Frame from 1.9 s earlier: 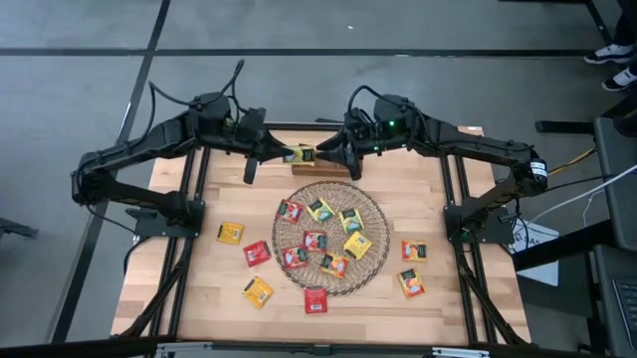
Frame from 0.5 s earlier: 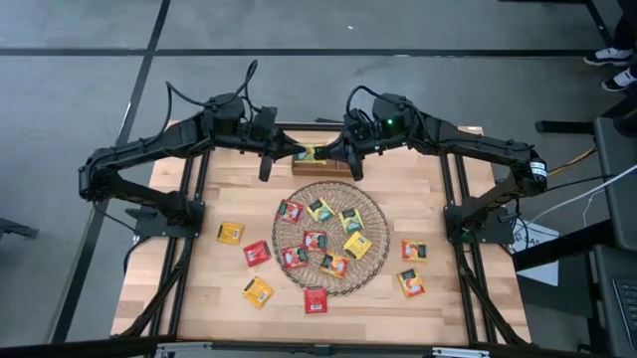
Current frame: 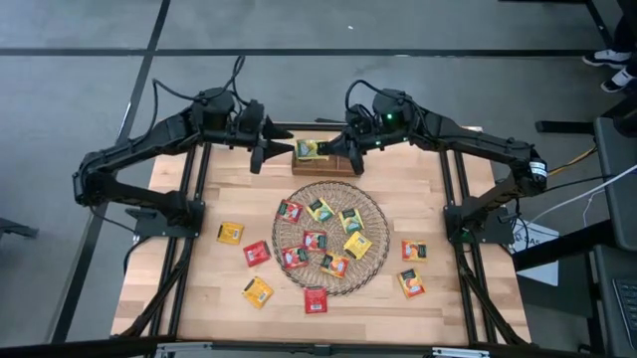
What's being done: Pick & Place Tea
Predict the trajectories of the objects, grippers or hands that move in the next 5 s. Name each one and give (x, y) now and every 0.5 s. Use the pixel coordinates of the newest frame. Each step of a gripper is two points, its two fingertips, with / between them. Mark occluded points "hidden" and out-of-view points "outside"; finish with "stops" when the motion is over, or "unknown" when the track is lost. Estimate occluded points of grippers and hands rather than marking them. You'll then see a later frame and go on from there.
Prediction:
green tea packet: (312, 149) (303, 140) (298, 145) (301, 149) (303, 152) (307, 153) (305, 160) (301, 165) (296, 165) stops
robot's left gripper: (293, 137)/(294, 148) (274, 124)/(276, 136) (264, 125)/(266, 136) (263, 123)/(265, 134) (264, 121)/(268, 131) (278, 141)/(283, 150) (287, 150)/(291, 164) (286, 156)/(289, 168) (286, 161)/(289, 173) (286, 162)/(288, 171) (287, 167)/(287, 167)
robot's right gripper: (321, 150)/(321, 149) (310, 141)/(310, 141) (305, 143)/(305, 143) (309, 147)/(309, 147) (313, 146)/(313, 146) (319, 146)/(319, 146) (311, 159)/(311, 159) (306, 166)/(306, 166) (304, 164)/(304, 164) stops

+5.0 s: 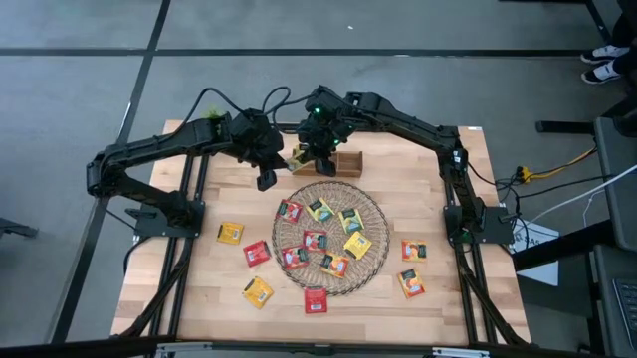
green tea packet: (296, 163) (291, 164) (283, 152) (284, 152) (284, 152) (291, 152) (299, 152) (303, 153) stops
robot's left gripper: (287, 167)/(287, 167) (280, 169)/(280, 169) (277, 159)/(277, 159) (277, 158)/(277, 158) (277, 156)/(277, 156) (272, 150)/(275, 158) stops
robot's right gripper: (303, 161)/(303, 160) (309, 161)/(309, 153) (307, 159)/(307, 150) (296, 154)/(295, 145) (296, 152)/(296, 152) (306, 144)/(306, 143) (308, 150)/(308, 149) (311, 149)/(311, 149) stops

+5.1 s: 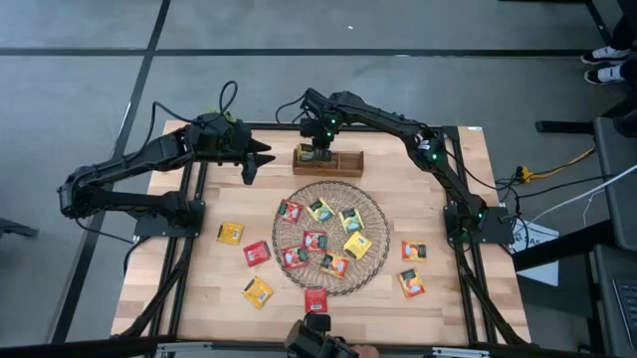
robot's right gripper: (314, 149)/(314, 149) (312, 150)/(312, 145) (320, 156)/(321, 150) (327, 185)/(327, 179) (325, 198)/(325, 192) (323, 197)/(323, 189) (317, 193)/(317, 186) (331, 204)/(332, 197) (347, 217)/(348, 210) (351, 218)/(353, 207) (350, 217)/(351, 203)

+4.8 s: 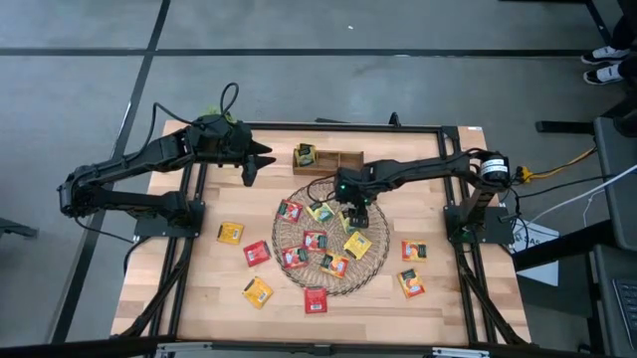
robot's left gripper: (272, 151)/(276, 160) (272, 151)/(276, 159) (272, 150)/(276, 159) (272, 150)/(276, 159) (272, 150)/(276, 159) (272, 150)/(276, 159) (262, 150)/(265, 159) (258, 147)/(261, 156) stops
robot's right gripper: (350, 216)/(351, 202) (351, 218)/(351, 204) (352, 218)/(352, 205) (353, 216)/(353, 208) (352, 213)/(352, 212) (333, 180)/(333, 180) (321, 152)/(321, 152) (313, 150)/(313, 150) stops

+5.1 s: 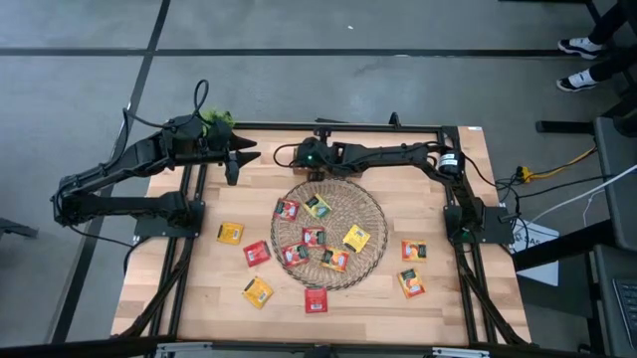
robot's right gripper: (309, 146)/(309, 146) (309, 145)/(309, 144) (309, 147)/(311, 139) (309, 147)/(311, 138) (305, 158)/(305, 157) (308, 164)/(308, 164) (311, 160)/(311, 160) (311, 161)/(311, 161) (308, 157)/(308, 157) (312, 150)/(312, 150) (312, 150)/(312, 150)

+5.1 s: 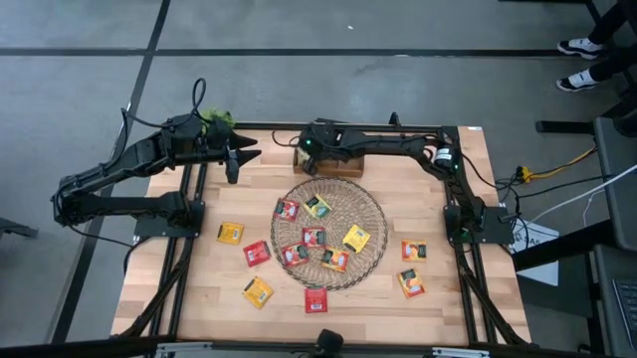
green tea packet: hidden (306, 155) (306, 155) (306, 154) (306, 151) (306, 152) (305, 141) (305, 144) stops

